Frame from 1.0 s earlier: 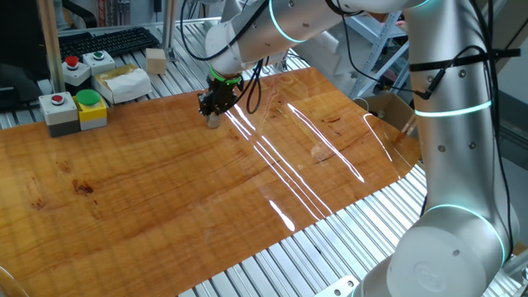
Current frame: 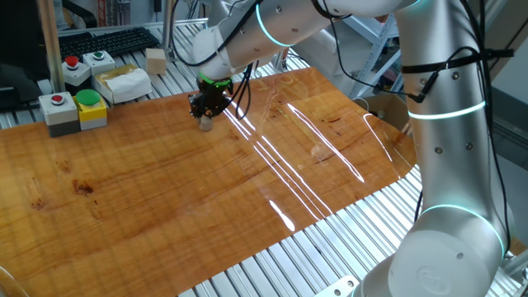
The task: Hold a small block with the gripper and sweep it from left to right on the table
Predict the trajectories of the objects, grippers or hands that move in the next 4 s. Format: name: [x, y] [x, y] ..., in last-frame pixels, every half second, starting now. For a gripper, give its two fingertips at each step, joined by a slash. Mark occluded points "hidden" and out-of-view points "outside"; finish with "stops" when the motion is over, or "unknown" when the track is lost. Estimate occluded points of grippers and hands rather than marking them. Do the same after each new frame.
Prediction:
small wooden block: [205, 124] [202, 126] [199, 128] [198, 129] [197, 129] [199, 128] [204, 130] [208, 137] [212, 143]
gripper: [198, 123]/[206, 122] [195, 125]/[203, 124] [192, 126]/[200, 125] [191, 127]/[200, 126] [191, 128]/[199, 127] [192, 128]/[200, 127] [195, 128]/[207, 126] [207, 123]/[225, 120] [217, 117]/[236, 114]

